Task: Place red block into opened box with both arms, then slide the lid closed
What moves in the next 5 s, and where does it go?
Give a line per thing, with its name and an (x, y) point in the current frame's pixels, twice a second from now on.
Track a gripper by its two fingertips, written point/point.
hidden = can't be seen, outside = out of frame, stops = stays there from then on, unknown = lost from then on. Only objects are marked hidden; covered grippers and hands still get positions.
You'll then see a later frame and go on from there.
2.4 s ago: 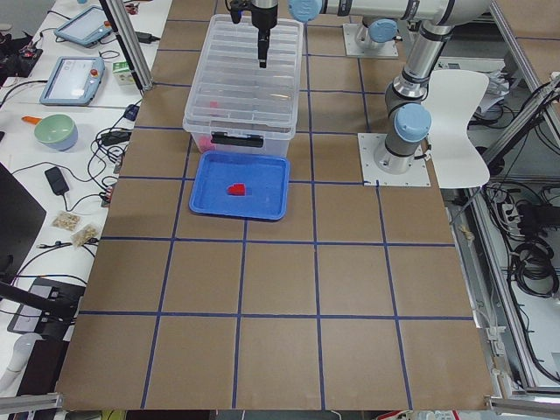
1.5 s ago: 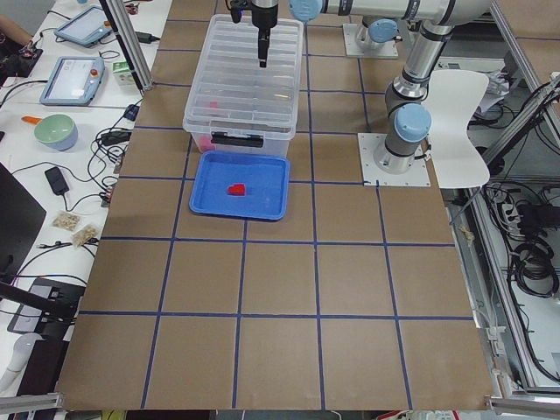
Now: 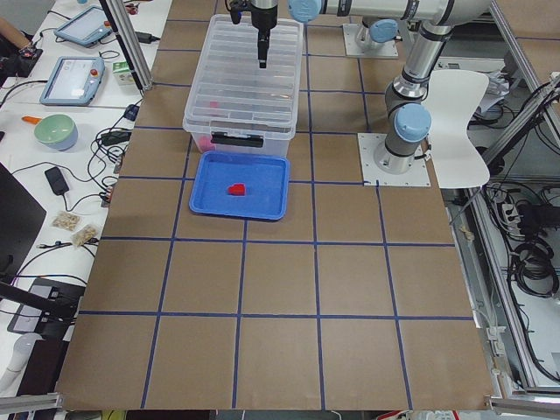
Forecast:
clear plastic box lid: (246, 74) (246, 73) (246, 73) (246, 71) (248, 62) (249, 53) (251, 44) (251, 41) stops
robot's left gripper: (263, 68)/(265, 52) (263, 68)/(265, 52) (263, 68)/(265, 52) (263, 69)/(265, 52) (263, 68)/(265, 52) (263, 68)/(265, 52) (262, 71)/(264, 55) (254, 100)/(258, 81) (251, 137)/(254, 116) (240, 171)/(244, 149) (235, 191)/(240, 169)
robot's right gripper: (260, 17)/(262, 6) (261, 20)/(263, 9) (260, 22)/(262, 10) (260, 21)/(262, 10) (260, 16)/(261, 4) (261, 10)/outside (262, 3)/outside outside outside outside outside

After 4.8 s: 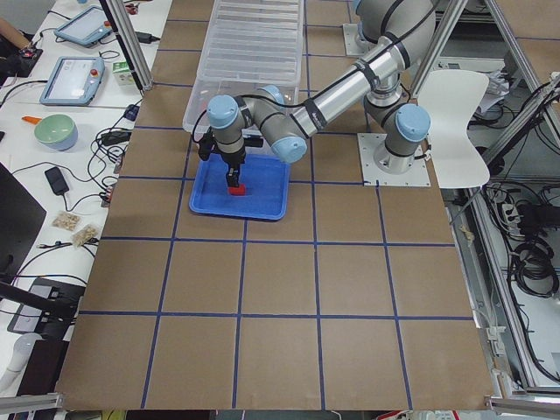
red block: (236, 190) (236, 190) (235, 184) (234, 178) (234, 166) (235, 113) (242, 117) (250, 121) (254, 126) (255, 129) hidden
robot's left gripper: (237, 186)/(242, 164) (235, 197)/(240, 176) (240, 200)/(243, 180) (239, 194)/(240, 186) (237, 172)/(238, 164) (238, 119)/(240, 112) (247, 109)/(249, 102) (254, 123)/(255, 117) (260, 130)/(260, 124) (258, 135)/(259, 129) (252, 132)/(255, 115)

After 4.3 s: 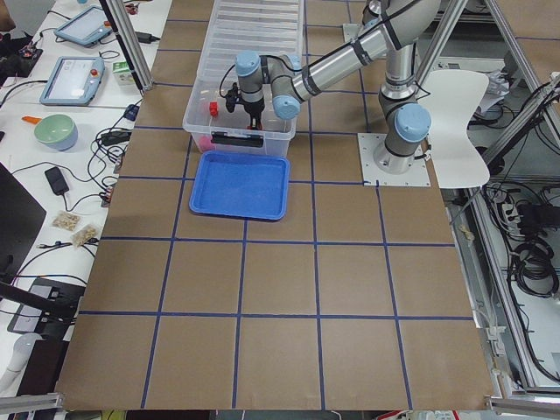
robot's left gripper: (259, 134)/(260, 127) (255, 136)/(257, 123) (252, 120)/(255, 102) (256, 94)/(259, 75) (260, 80)/(263, 62) (264, 74)/(266, 57) stops
robot's right gripper: outside outside outside outside outside outside outside outside outside outside (261, 1)/outside

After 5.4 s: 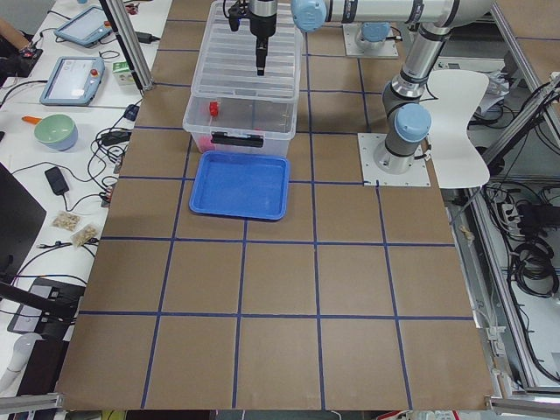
clear plastic box lid: (249, 51) (248, 56) (248, 60) (247, 63) stops
robot's right gripper: (260, 4)/outside (259, 10)/outside (258, 13)/(258, 0) (256, 13)/(257, 1) (257, 15)/(256, 3) (256, 15)/(256, 3) (247, 3)/outside (250, 5)/outside (263, 0)/outside outside outside

